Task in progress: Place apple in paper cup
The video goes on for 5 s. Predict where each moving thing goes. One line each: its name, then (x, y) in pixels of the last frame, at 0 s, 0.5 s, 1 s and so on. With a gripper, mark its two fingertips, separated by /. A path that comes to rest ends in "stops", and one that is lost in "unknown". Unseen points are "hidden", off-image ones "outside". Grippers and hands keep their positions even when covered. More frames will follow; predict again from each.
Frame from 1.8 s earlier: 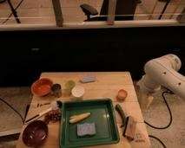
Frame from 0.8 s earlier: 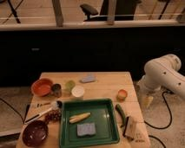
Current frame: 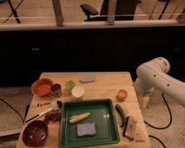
robot's right gripper: (141, 108)/(133, 88) (140, 108)/(131, 89) (139, 107)/(129, 89) (138, 107)/(128, 89) (137, 106)/(127, 89) (136, 106)/(125, 89) (135, 105)/(124, 90) (133, 105)/(123, 90) (133, 105)/(122, 90) stops

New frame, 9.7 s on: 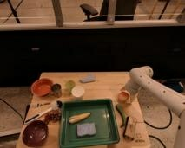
red apple: (123, 97) (124, 97) (124, 96) (121, 95) (116, 94) (112, 92) (109, 91) (104, 89) (99, 89) (93, 88) (88, 88)
robot's right gripper: (130, 102)/(122, 93) (127, 98)/(125, 97) (125, 95)/(124, 95) (122, 95)/(121, 94) (119, 93)/(118, 93) (113, 92)/(112, 91) (109, 90)/(108, 90) (106, 89)/(105, 88) (99, 88)/(98, 87) (94, 88)/(93, 87) (89, 87)/(88, 87)

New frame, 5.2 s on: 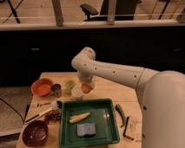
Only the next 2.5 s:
red apple: (86, 88) (81, 87) (78, 87) (76, 86) stops
robot's right gripper: (86, 87)/(85, 86) (82, 86)/(81, 86) (79, 86)/(78, 85) (76, 85)/(75, 85) stops

